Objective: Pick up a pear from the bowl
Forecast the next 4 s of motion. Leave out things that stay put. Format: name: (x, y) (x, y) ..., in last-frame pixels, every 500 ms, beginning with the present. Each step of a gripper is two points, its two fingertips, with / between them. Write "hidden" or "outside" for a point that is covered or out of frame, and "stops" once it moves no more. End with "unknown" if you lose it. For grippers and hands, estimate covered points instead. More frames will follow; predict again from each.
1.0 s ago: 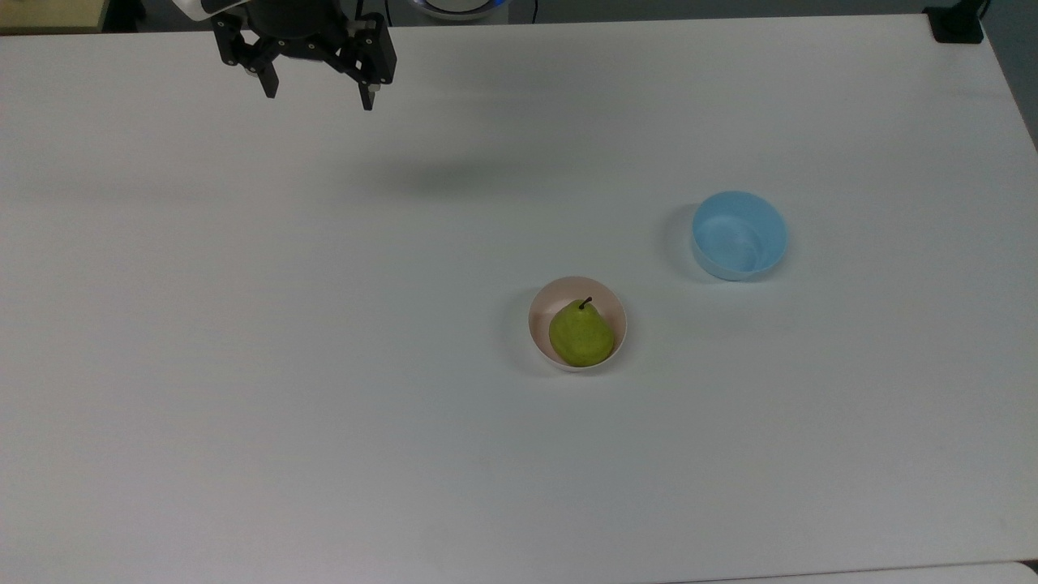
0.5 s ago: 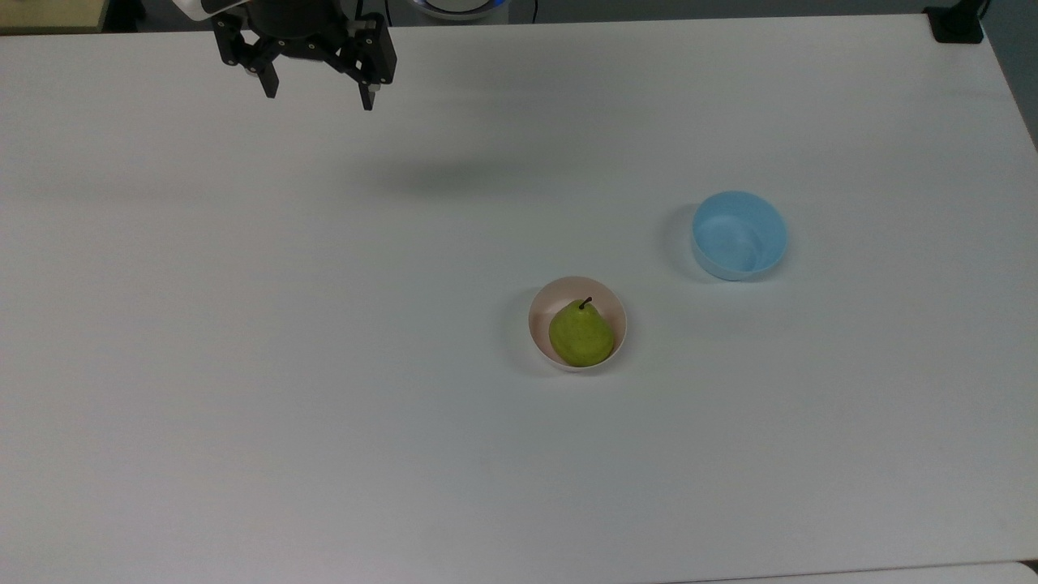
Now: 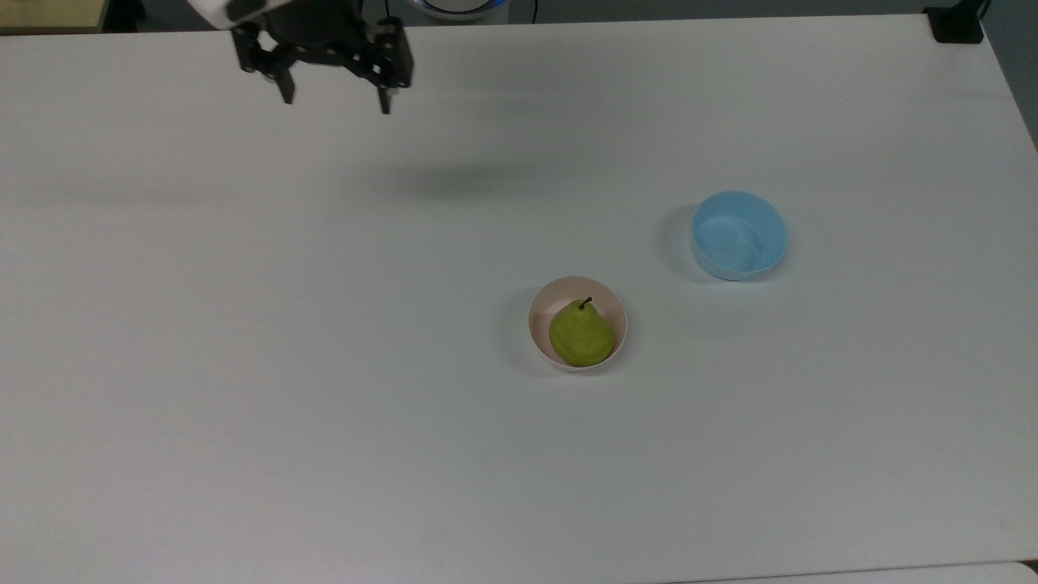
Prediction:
green pear: (582, 333) (582, 333) (582, 333) (582, 333) (583, 333) (589, 335) (567, 320) (459, 272) (413, 276)
gripper: (291, 98)/(379, 107) (448, 198)/(532, 199) (537, 289)/(612, 288) (545, 313)/(618, 311) (550, 325)/(621, 323) (562, 328)/(615, 326) (559, 309)/(617, 307) (450, 247)/(511, 246) (386, 258)/(440, 260)

